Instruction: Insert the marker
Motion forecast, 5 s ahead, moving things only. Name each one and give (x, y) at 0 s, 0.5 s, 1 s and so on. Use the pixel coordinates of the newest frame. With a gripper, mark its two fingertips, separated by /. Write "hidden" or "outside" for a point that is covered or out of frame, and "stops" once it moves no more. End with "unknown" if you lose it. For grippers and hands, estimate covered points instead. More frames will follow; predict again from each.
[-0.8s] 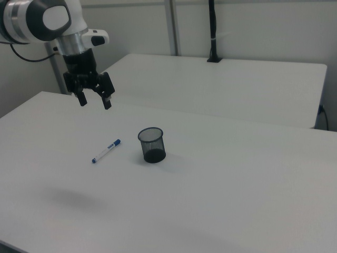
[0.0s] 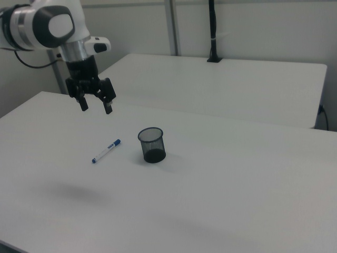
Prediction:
blue and white marker: (106, 151) (106, 151) (107, 151) (107, 151) (108, 151) (119, 133) (134, 114) (147, 119) (159, 125) (156, 131) (153, 137)
gripper: (109, 112)/(87, 110) (113, 127)/(93, 124) (122, 139)/(107, 133) (120, 145)/(114, 142) (119, 146)/(117, 145) (126, 124)/(123, 123) (149, 106)/(146, 105) (169, 108)/(166, 106) (171, 118)/(168, 117) (171, 116)/(164, 111) (146, 109)/(133, 103)

